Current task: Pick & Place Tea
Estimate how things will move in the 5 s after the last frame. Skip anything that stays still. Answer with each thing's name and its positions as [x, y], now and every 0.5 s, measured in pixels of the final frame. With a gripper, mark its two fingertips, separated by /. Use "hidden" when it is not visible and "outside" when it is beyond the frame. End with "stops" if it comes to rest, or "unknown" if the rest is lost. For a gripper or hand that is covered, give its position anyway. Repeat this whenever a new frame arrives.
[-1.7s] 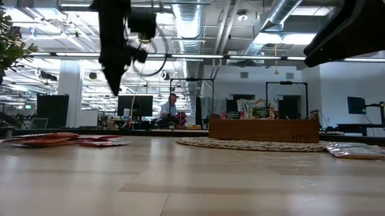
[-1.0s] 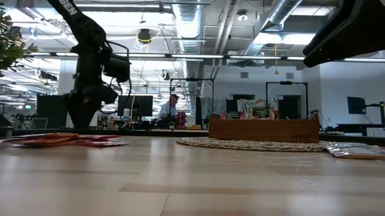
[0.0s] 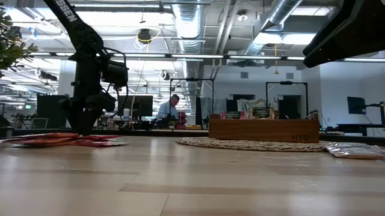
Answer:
orange tea packet: [89, 137] [90, 133] [130, 94] [175, 69] [198, 76] [206, 78] [226, 69] [247, 46] [246, 28] [242, 51] [254, 66]
robot's left gripper: [77, 135]/[85, 137] [86, 135]/[86, 135] [128, 92]/[128, 92] [181, 56]/[181, 56] [200, 71]/[200, 71] [207, 67]/[207, 67] [188, 58]/[191, 67] [225, 44]/[229, 39] [235, 31]/[237, 27] [234, 44]/[234, 44] [223, 77]/[223, 77]
robot's right gripper: [306, 62]/[304, 55] [305, 62]/[304, 55] [281, 70]/[282, 63] [252, 78]/[252, 76] [214, 64]/[224, 65] [209, 73]/[213, 72] [235, 86]/[235, 86] [254, 32]/[254, 32] [252, 26]/[252, 26] [255, 46]/[256, 48] [246, 61]/[248, 57]

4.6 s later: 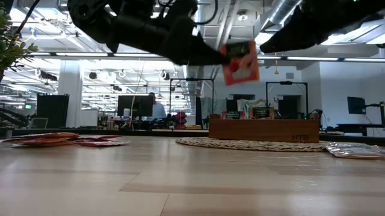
orange tea packet: [239, 62] [259, 67] [278, 72] [297, 78] [295, 102] [293, 118] [294, 122] stops
robot's left gripper: [229, 62]/[229, 62] [223, 77]/[223, 77] [223, 76]/[223, 76] [207, 88]/[209, 92] [211, 81]/[212, 85] [211, 82]/[212, 86] [211, 82]/[212, 86] [211, 82]/[212, 86] [210, 87]/[210, 91] [218, 82]/[216, 83] [226, 68]/[225, 69]
robot's right gripper: [261, 49]/[263, 51] [235, 64]/[238, 59] [235, 71]/[235, 70] [296, 71]/[296, 71] [291, 97]/[291, 97] [294, 117]/[294, 117] [292, 115]/[294, 112] [276, 79]/[279, 78] [317, 33]/[311, 45] [369, 125]/[379, 136] [358, 129]/[371, 141]

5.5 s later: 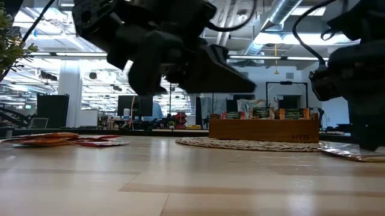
tan tea packet: [362, 156] [365, 158] [363, 160] [311, 158] [238, 155] [232, 154] [234, 154] [234, 154] [238, 154] [244, 140] [245, 122]
silver foil tea packet: [349, 149] [341, 149] stops
robot's left gripper: [254, 88]/[254, 88] [256, 96]/[256, 96] [262, 96]/[262, 96] [234, 137]/[235, 137] [215, 150]/[217, 152] [202, 156]/[203, 152] [194, 149]/[194, 146] [187, 152]/[182, 153] [190, 146]/[187, 149] [202, 125]/[200, 127] [214, 114]/[212, 108]
robot's right gripper: [355, 142]/[364, 154] [347, 148]/[349, 151] [361, 120]/[356, 132] [322, 157]/[322, 157] [243, 154]/[243, 154] [238, 148]/[238, 148] [232, 134]/[232, 134] [226, 144]/[228, 143] [227, 159]/[227, 158] [235, 117]/[235, 117] [237, 107]/[237, 107]

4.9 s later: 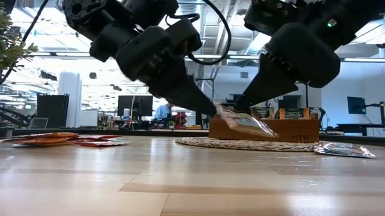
tan tea packet: [247, 122] [241, 123] [235, 125] [233, 126] [234, 125] [249, 107] [265, 90] [264, 104] [263, 118] [263, 121] [263, 123]
robot's left gripper: [214, 114]/[212, 110] [221, 106]/[222, 95] [228, 112]/[228, 112] [225, 114]/[225, 114] [225, 115]/[225, 115] [219, 121]/[219, 122] stops
robot's right gripper: [237, 107]/[237, 107] [236, 103]/[236, 103] [236, 103]/[236, 103] [237, 99]/[240, 101] [229, 111]/[229, 111] [257, 90]/[257, 90] [260, 91]/[260, 91] [257, 109]/[257, 109] [258, 111]/[259, 110] [262, 111]/[267, 105] [256, 96]/[261, 90]

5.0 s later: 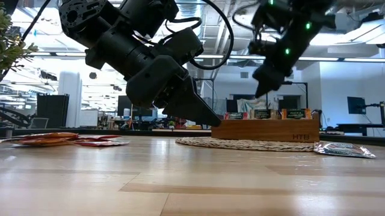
red tea packet: hidden hidden hidden hidden hidden hidden hidden [268, 93] [251, 89] [243, 87] [230, 96]
robot's left gripper: [218, 122]/[218, 125] [216, 124]/[216, 127] [216, 124]/[216, 127] [221, 117]/[222, 119] [221, 118]/[221, 120] [220, 121]/[219, 122] [229, 104]/[230, 104] [234, 77]/[241, 73] [235, 81]/[241, 76] [233, 89]/[234, 89] [218, 87]/[218, 87]
robot's right gripper: [256, 96]/[261, 90] [284, 83]/[284, 83] outside outside outside outside [341, 103]/[341, 103] [257, 80]/[257, 80] [245, 70]/[245, 70] [246, 73]/[246, 73] [351, 65]/[333, 87]

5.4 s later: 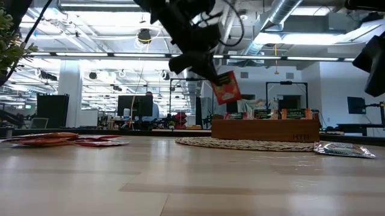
red tea packet: [226, 88] [230, 104] [230, 113] [229, 118] [230, 123] stops
robot's left gripper: [217, 82]/[217, 82] [222, 103]/[222, 103] [221, 111]/[221, 111] [221, 110]/[221, 111] [229, 98]/[229, 103] [211, 68]/[210, 70] [148, 54]/[148, 54] [95, 103]/[93, 101] [106, 77]/[103, 74] [98, 33]/[98, 30] [106, 35]/[108, 34]
robot's right gripper: outside/[370, 95] [384, 76]/[364, 91] [384, 75]/[364, 89] [382, 74]/[362, 88] [382, 74]/[362, 88] [361, 68]/[345, 80] [339, 65]/[327, 77] [317, 62]/[308, 72] [236, 38]/[235, 46] [173, 48]/[175, 57] [81, 109]/[87, 100]

